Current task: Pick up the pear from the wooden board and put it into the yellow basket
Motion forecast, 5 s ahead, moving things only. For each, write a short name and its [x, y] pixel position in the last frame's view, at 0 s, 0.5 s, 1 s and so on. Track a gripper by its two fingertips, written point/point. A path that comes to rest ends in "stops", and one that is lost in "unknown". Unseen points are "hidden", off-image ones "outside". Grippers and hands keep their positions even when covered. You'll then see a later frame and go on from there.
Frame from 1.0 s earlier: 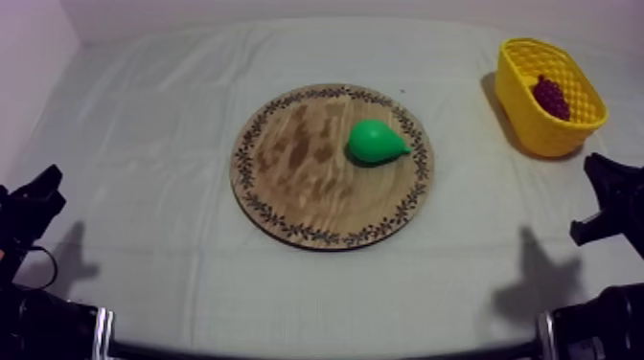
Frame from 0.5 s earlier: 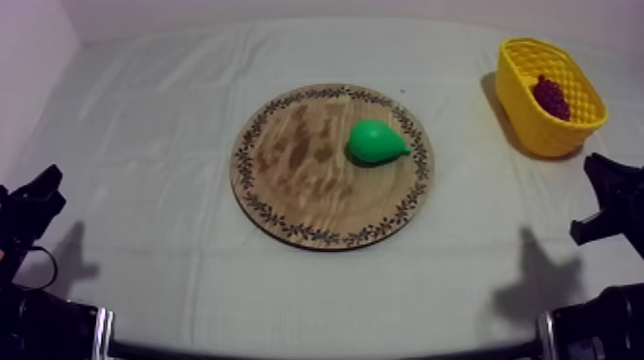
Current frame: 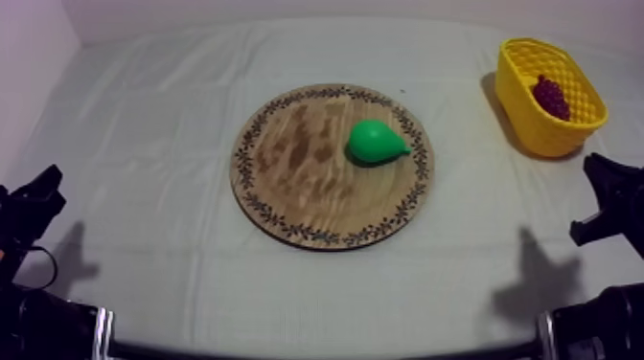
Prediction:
green toy pear: [376, 142] [376, 142] [376, 142] [376, 142] [376, 142] [376, 142] [376, 142] [376, 142] [376, 142] [377, 143] [396, 71]
robot's right gripper: [593, 166]/[594, 165] [598, 124]/[599, 123] [564, 31]/[564, 31] outside [374, 31]/[374, 30] [390, 79]/[392, 67] [389, 108]/[400, 51] [381, 135]/[392, 80] [374, 159]/[384, 109] [371, 159]/[379, 123] [376, 109]/[387, 76]

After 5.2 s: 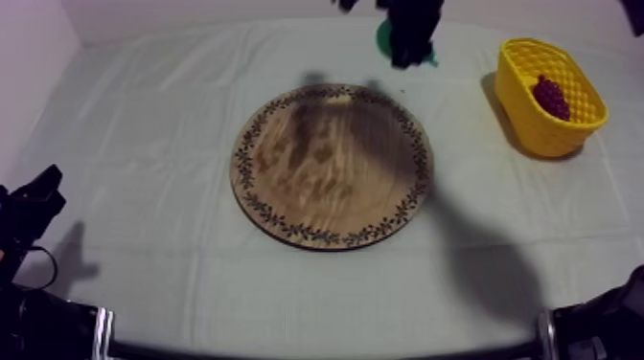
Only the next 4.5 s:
green toy pear: [404, 42] [525, 4] [575, 35] [572, 66] [559, 95] [549, 118] stops
robot's right gripper: [398, 58]/[413, 26] outside [567, 27]/[599, 23] [547, 89]/[581, 87] [530, 84]/[573, 80] [569, 58]/[612, 55] [591, 75]/[631, 69] [589, 142]/[614, 134] [591, 171]/[594, 170] [586, 174]/[587, 174]

